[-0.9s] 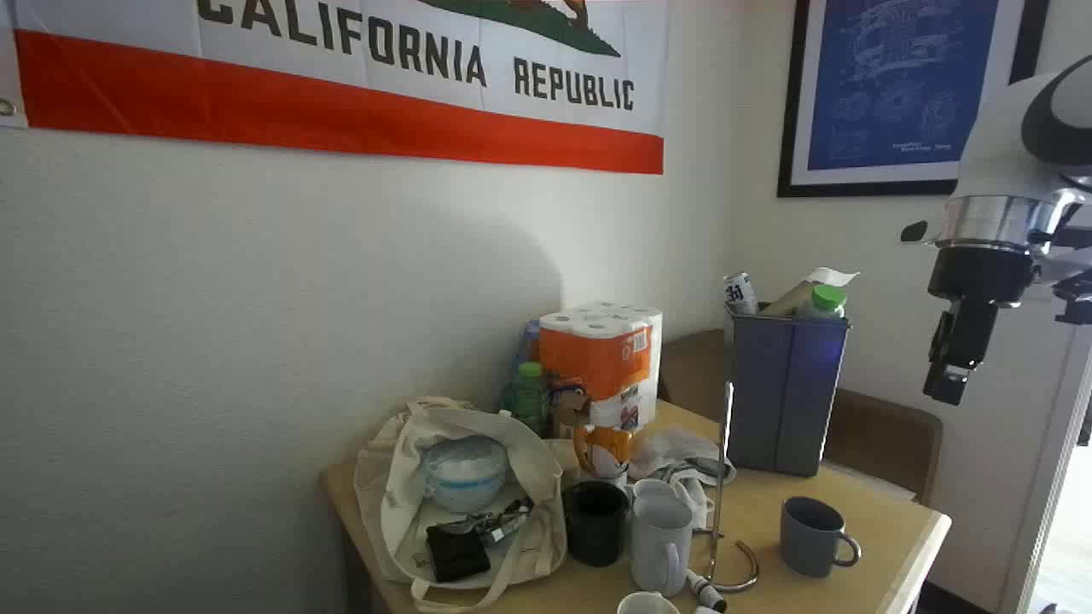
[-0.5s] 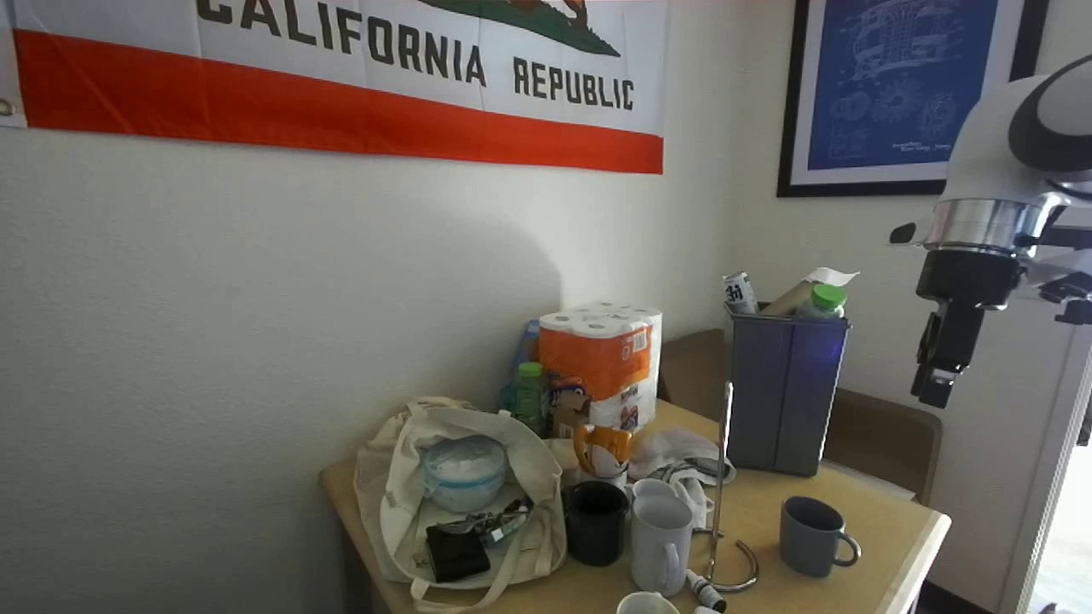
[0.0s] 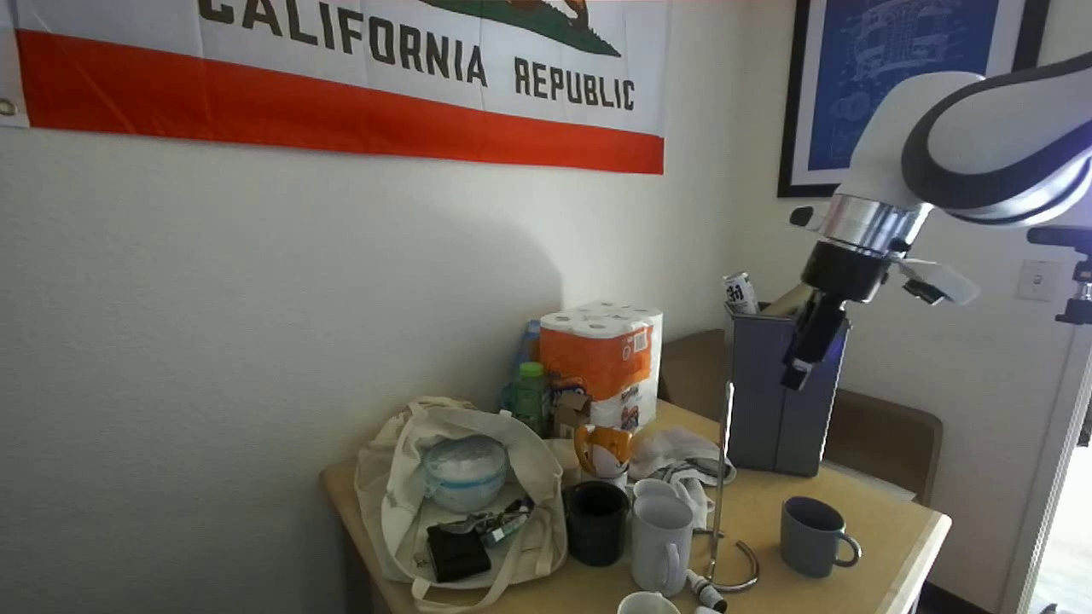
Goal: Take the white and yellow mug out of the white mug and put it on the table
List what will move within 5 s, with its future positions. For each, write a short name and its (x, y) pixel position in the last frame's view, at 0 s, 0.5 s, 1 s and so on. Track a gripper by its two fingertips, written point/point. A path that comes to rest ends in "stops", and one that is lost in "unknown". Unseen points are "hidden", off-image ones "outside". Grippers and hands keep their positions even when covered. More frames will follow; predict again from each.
white and yellow mug: (604, 450) (604, 450) (604, 450) (604, 450) (604, 450) (604, 450) (604, 450) (604, 450) (608, 450) (612, 440) (614, 410)
gripper: (787, 365)/(787, 385) (680, 320)/(670, 346) (668, 321)/(655, 348) (657, 339)/(645, 366) (627, 379)/(618, 405) (607, 396)/(599, 423) (608, 412)/(602, 440) (617, 434)/(613, 459) (619, 452)/(618, 461) (617, 452)/(617, 454) (605, 419)/(604, 421)

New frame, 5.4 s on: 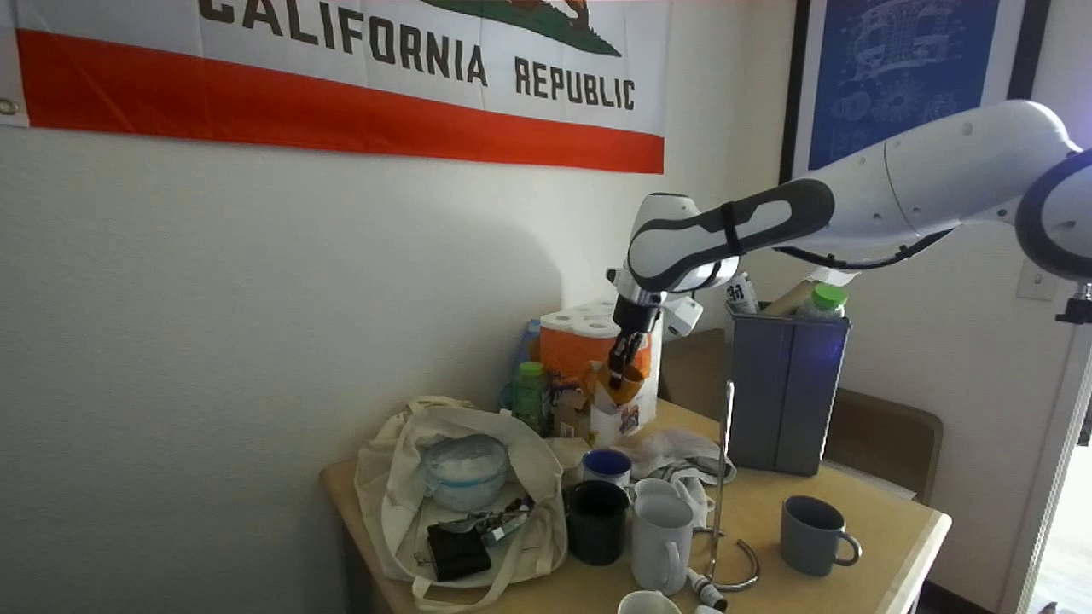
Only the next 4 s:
white and yellow mug: (616, 385) (664, 366) (715, 404) (736, 443) (758, 482) (767, 504) stops
gripper: (616, 385)/(615, 387) (664, 361)/(662, 362) (713, 398)/(711, 399) (738, 440)/(736, 441) (760, 481)/(758, 483) (770, 497)/(768, 498) (771, 497)/(766, 504) (769, 481)/(755, 501) (751, 423)/(734, 444)

